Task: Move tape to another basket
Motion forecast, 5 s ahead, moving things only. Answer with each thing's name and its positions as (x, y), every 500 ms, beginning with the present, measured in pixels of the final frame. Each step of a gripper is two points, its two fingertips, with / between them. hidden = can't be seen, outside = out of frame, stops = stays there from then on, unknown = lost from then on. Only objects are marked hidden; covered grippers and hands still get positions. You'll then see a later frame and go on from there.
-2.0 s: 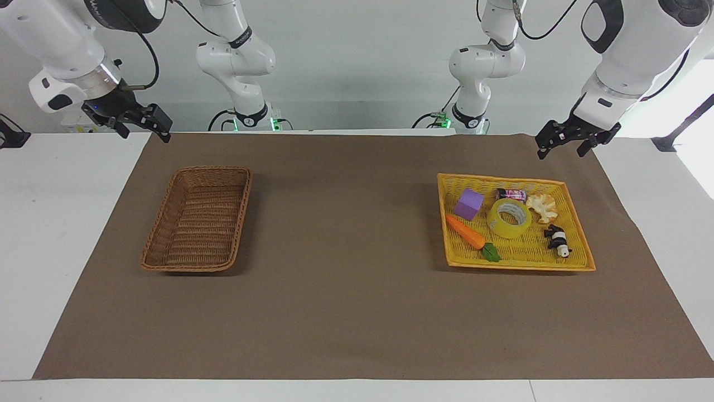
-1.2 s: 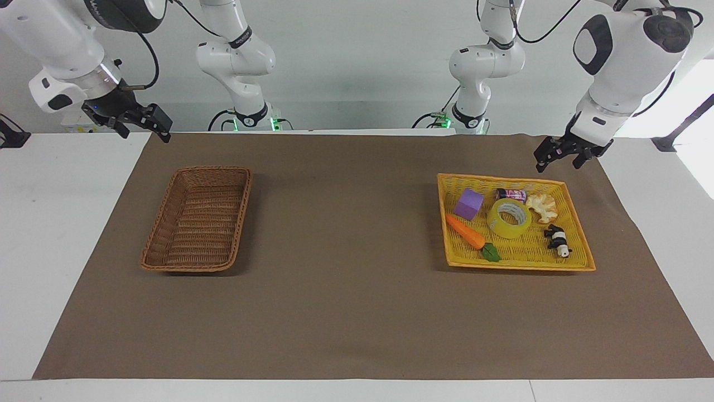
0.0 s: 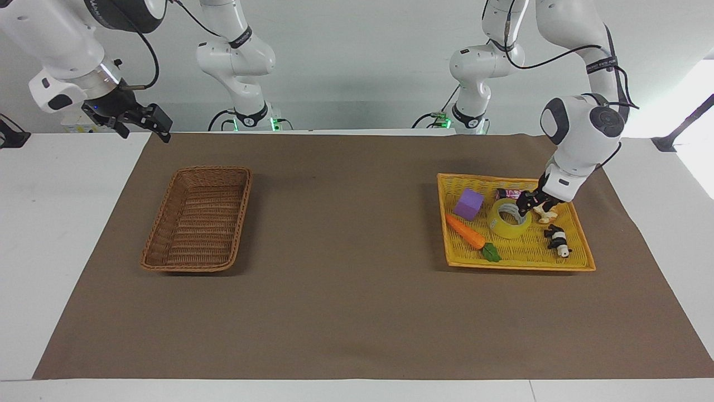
yellow tape roll: (510, 218) (510, 218) (510, 218) (510, 218) (511, 219) (510, 219) (450, 210) (390, 189) (379, 185) stops
robot's left gripper: (523, 214)/(546, 209) (518, 219)/(539, 215) (519, 219)/(532, 216) (516, 220)/(528, 218) (523, 221)/(529, 220) (529, 219)/(536, 217) (460, 214)/(465, 212) (394, 190)/(400, 189) (387, 189)/(393, 188) stops
robot's right gripper: (128, 135)/(166, 139) (128, 135)/(166, 139) (128, 135)/(166, 139) (128, 135)/(166, 139) (128, 135)/(166, 139) (128, 135)/(166, 139) (125, 137)/(164, 141) (116, 135)/(156, 139) (126, 137)/(165, 139) (176, 140)/(206, 127) (258, 143)/(285, 120)

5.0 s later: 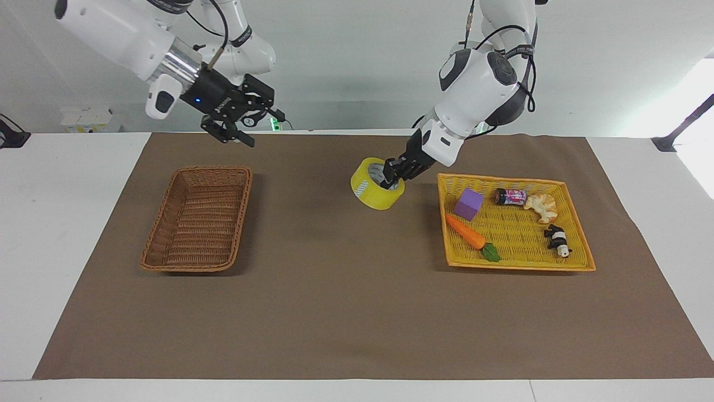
yellow tape roll: (377, 183) (377, 183) (376, 183) (375, 182) (375, 181) (373, 180) (373, 180) (373, 180) (372, 181) (353, 181) (291, 176)
robot's left gripper: (385, 188)/(391, 187) (385, 188)/(390, 187) (384, 187)/(390, 187) (384, 187)/(389, 186) (383, 186)/(388, 185) (381, 185)/(387, 185) (380, 185)/(386, 184) (380, 184)/(386, 184) (391, 160)/(415, 159) (497, 179)/(521, 172) (567, 185)/(591, 174)
robot's right gripper: (255, 143)/(283, 120) (297, 160)/(323, 139) (318, 179)/(344, 159) (338, 181)/(364, 161) (342, 186)/(368, 167) (344, 187)/(369, 169) (352, 183)/(367, 173) (352, 183)/(367, 172) (351, 184)/(366, 173) (335, 185)/(350, 174) (278, 178)/(290, 167)

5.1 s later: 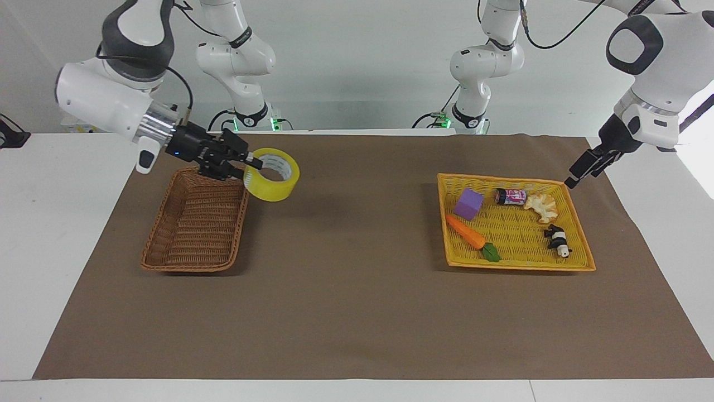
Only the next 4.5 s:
yellow tape roll: (271, 174) (217, 179) (204, 194) (206, 205) (202, 209) stops
robot's left gripper: (571, 185)/(593, 174) (579, 183)/(601, 171) (568, 172)/(597, 163) (566, 169)/(600, 163) (563, 165)/(599, 163) stops
robot's right gripper: (253, 178)/(264, 167) (193, 180)/(201, 172) (185, 196)/(194, 189) (190, 208)/(199, 201) (182, 208)/(198, 197) (149, 202)/(173, 188) (132, 167)/(168, 159) (117, 132)/(155, 128) (112, 132)/(152, 130) (122, 136)/(160, 134)

